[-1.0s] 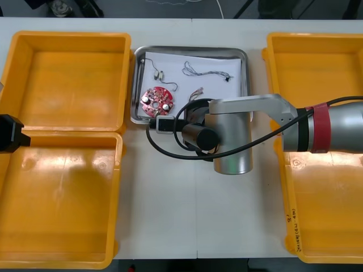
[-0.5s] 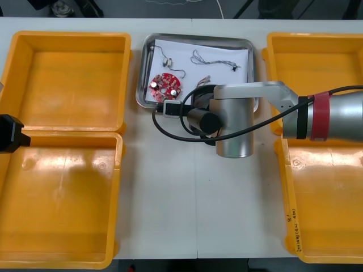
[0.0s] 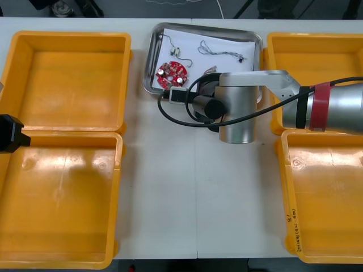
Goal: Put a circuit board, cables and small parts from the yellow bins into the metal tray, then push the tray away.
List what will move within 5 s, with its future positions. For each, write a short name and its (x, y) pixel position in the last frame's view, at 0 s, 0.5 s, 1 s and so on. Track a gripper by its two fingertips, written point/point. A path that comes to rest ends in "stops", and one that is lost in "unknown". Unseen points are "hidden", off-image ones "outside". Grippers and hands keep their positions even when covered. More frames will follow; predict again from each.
metal tray: (204, 62) (201, 59) (198, 57) stops
round red circuit board: (171, 75) (168, 71) stops
grey cable with black connector: (220, 52) (217, 48) (214, 46) stops
small white part with wires: (176, 51) (173, 47) (170, 46) stops
multicolored cable: (225, 81) (222, 77) (220, 74) stops
robot's right gripper: (200, 97)/(201, 94) (194, 93)/(194, 89) (194, 90)/(195, 87) (196, 98)/(198, 82) (194, 101)/(197, 84) (186, 120)/(189, 102) (203, 131)/(213, 113) (269, 128)/(286, 117) (316, 116)/(337, 115) (339, 134)/(360, 136) (353, 144)/outside

